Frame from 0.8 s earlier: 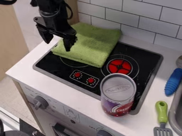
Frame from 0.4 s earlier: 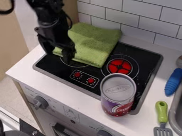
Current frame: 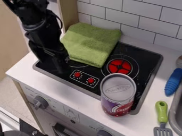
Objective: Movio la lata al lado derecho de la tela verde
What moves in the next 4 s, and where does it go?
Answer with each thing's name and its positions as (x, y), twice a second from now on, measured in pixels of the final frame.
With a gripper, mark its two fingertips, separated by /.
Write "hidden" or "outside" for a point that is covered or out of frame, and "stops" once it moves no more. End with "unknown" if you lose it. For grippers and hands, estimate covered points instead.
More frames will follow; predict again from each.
cherry can: (118, 95) (118, 95) (123, 91) (132, 79) (137, 69) (140, 62) (143, 55) (143, 49) (142, 43)
black robot gripper: (43, 63)/(61, 73) (60, 82)/(79, 97) (77, 92)/(101, 106) (91, 88)/(119, 99) (103, 81)/(131, 88) (116, 73)/(143, 79) (128, 66)/(155, 70) (122, 59)/(149, 62) (117, 51)/(143, 55)

